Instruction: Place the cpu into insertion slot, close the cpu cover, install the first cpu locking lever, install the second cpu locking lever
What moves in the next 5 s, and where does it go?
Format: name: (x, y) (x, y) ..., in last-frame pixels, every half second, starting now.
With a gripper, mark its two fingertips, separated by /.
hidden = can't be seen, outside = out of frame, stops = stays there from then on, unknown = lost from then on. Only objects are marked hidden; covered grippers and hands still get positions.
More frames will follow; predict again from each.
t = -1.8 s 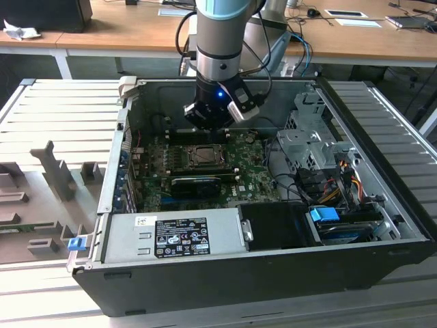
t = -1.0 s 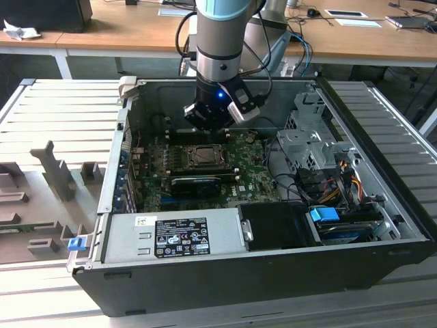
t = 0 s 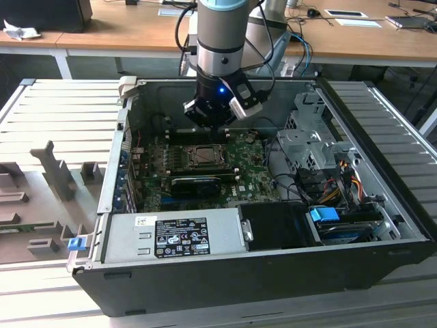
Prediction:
gripper: (214, 142)/(214, 142) (215, 148)/(215, 148) (216, 149)/(215, 149) (216, 150)/(215, 150) (216, 151)/(216, 151) (216, 152)/(216, 152) (216, 154)/(216, 154) (216, 156)/(215, 156) stops

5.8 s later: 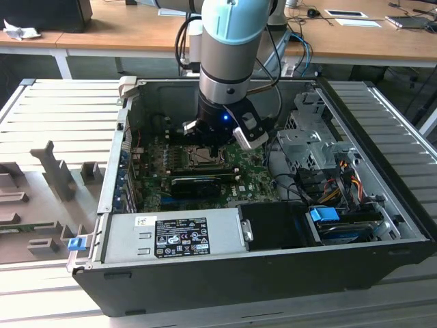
gripper: (216, 160)/(215, 160) (216, 161)/(216, 161) (216, 162)/(216, 162) (212, 163)/(212, 163) (210, 164)/(210, 164) (210, 165)/(210, 165) (206, 166)/(206, 166) (202, 170)/(202, 170) (200, 170)/(199, 170) (196, 171)/(196, 171) (192, 172)/(192, 172)

